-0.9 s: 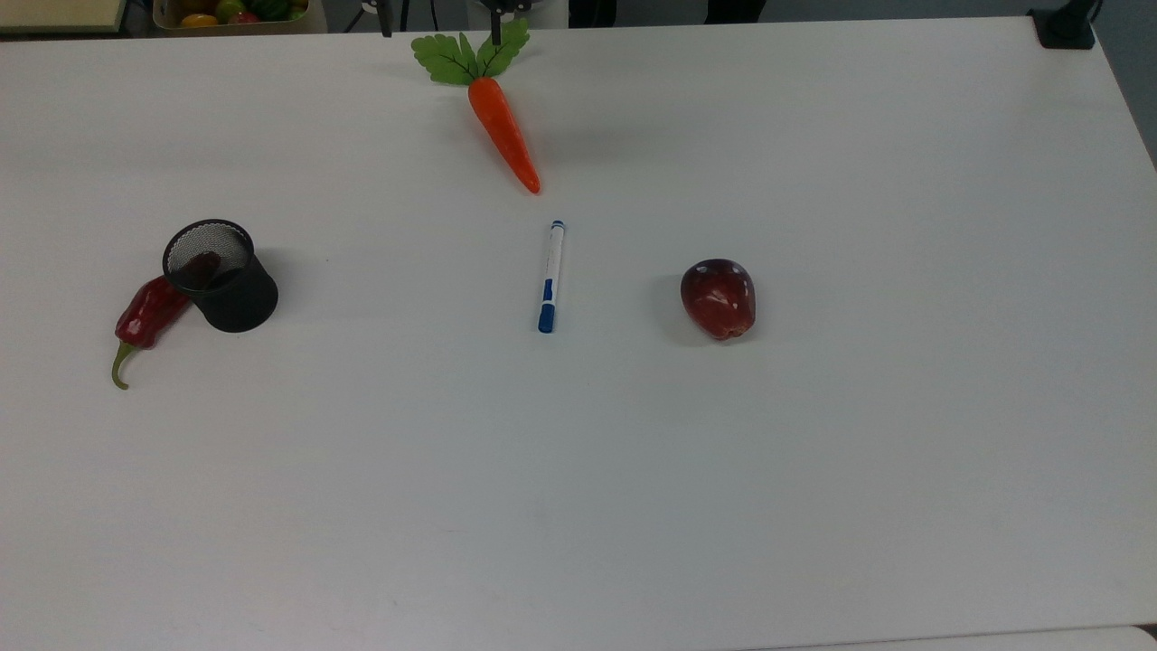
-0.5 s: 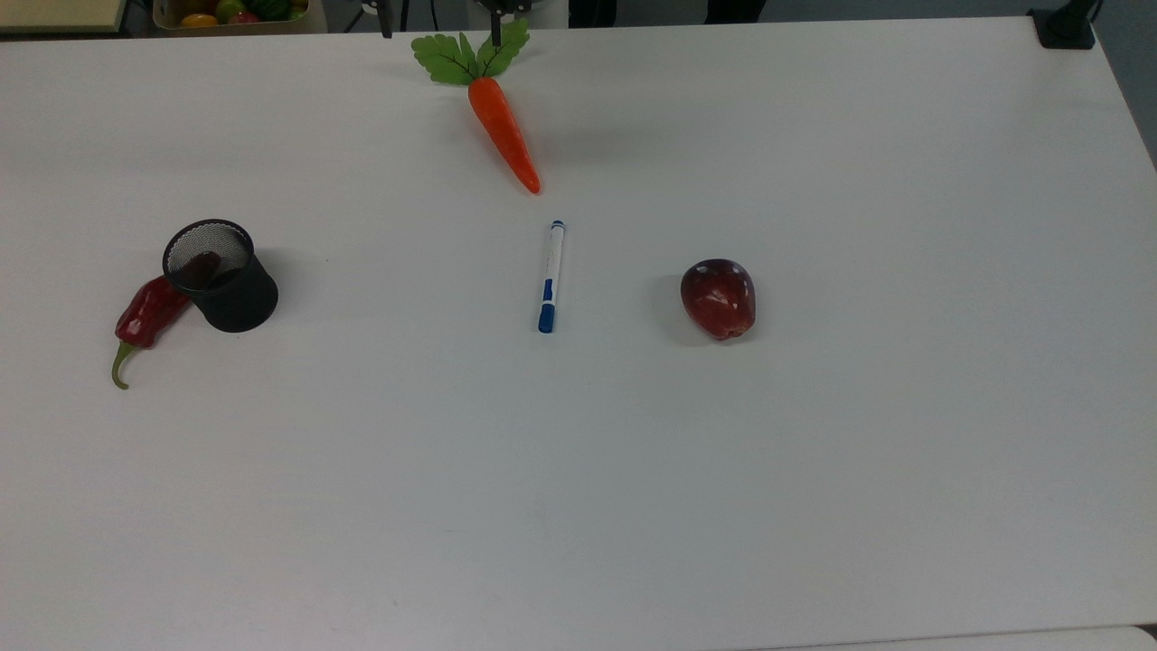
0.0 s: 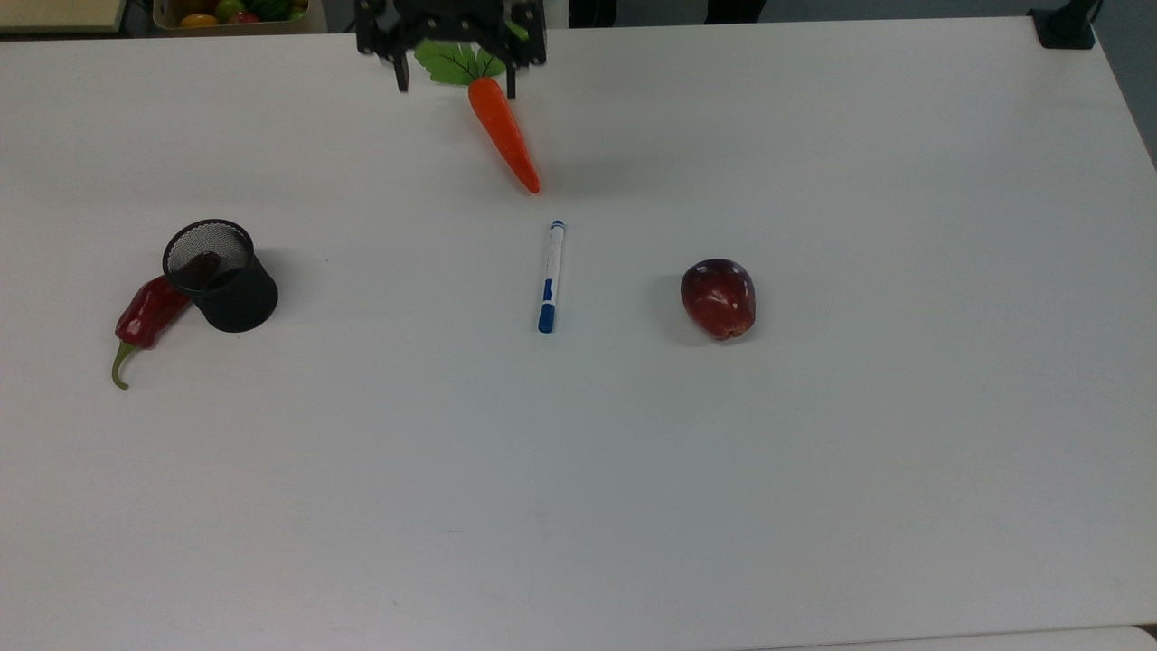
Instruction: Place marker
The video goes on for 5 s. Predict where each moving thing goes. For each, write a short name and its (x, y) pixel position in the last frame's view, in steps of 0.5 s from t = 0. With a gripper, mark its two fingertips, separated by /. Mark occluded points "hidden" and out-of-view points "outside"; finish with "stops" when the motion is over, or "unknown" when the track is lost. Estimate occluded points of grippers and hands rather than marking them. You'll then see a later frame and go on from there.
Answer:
white marker with blue cap: (551, 277) (551, 277) (551, 277) (551, 277) (551, 277) (554, 278) (555, 278) (555, 248) (540, 181) (405, 161) (227, 184)
gripper: (410, 89)/(506, 93) (477, 194)/(565, 197) (505, 264)/(585, 266) (524, 300)/(585, 302) (540, 310)/(573, 311) (546, 314)/(569, 316) (550, 315)/(565, 316) (549, 292)/(564, 294) (534, 208)/(551, 210) (390, 194)/(407, 198) (196, 211)/(214, 216)

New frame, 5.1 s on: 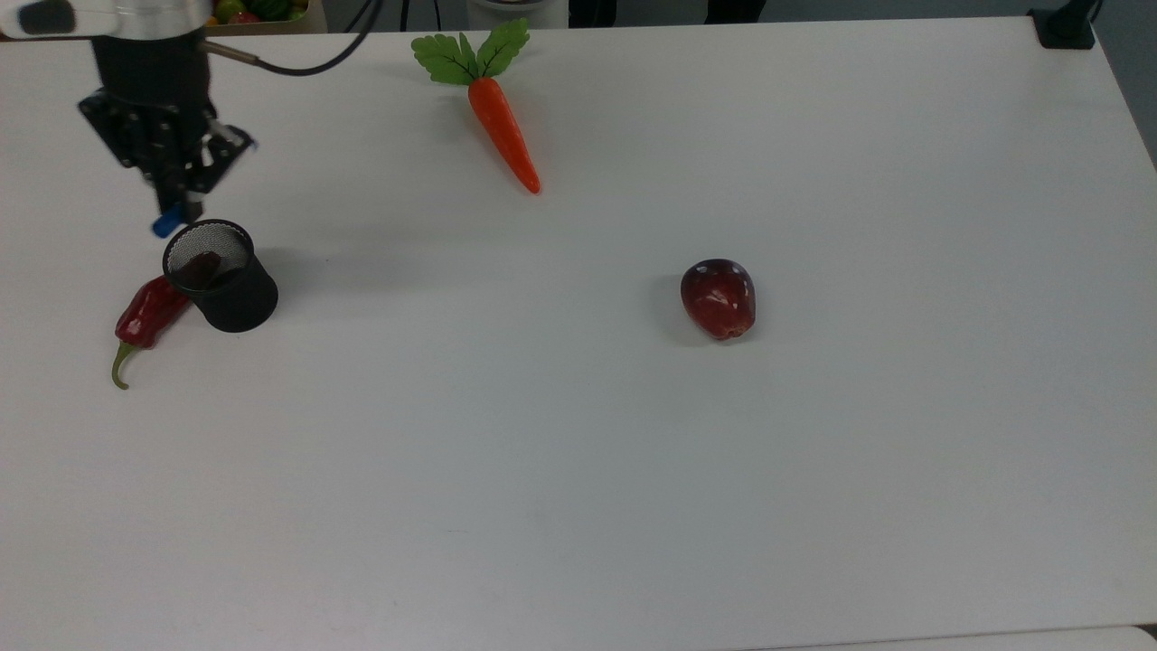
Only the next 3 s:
white marker with blue cap: (204, 188) (163, 253) (176, 277) (190, 278) (213, 277) stops
gripper: (179, 214)/(196, 220) (126, 275)/(143, 281) (147, 306)/(164, 312) (157, 307)/(175, 313) (130, 288)/(200, 310) (206, 286)/(300, 308) (372, 217)/(469, 228)

